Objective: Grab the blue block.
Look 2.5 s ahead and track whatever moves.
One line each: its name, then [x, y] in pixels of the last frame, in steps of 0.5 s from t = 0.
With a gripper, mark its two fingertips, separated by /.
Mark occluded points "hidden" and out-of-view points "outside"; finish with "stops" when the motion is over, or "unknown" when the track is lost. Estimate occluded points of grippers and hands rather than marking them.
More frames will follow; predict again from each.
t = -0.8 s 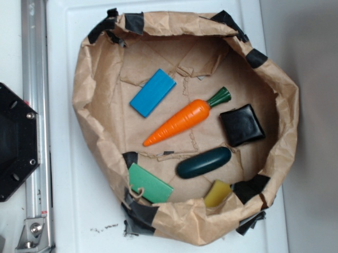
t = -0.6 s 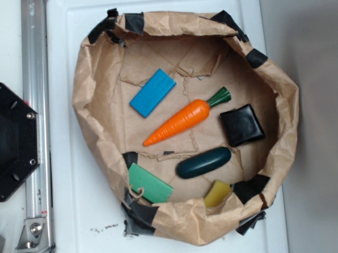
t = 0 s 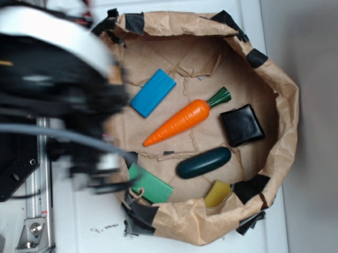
blue block: [153, 93] hidden [153, 93] [153, 95] [155, 98] [154, 103]
orange toy carrot: [189, 115] [189, 115] [189, 116] [200, 107] [218, 93] [218, 93]
black robot gripper: [87, 71]/[84, 129] [147, 75]/[147, 124] [151, 70]/[154, 116] [155, 75]/[160, 110] [157, 85]/[164, 108] [155, 92]/[158, 113]

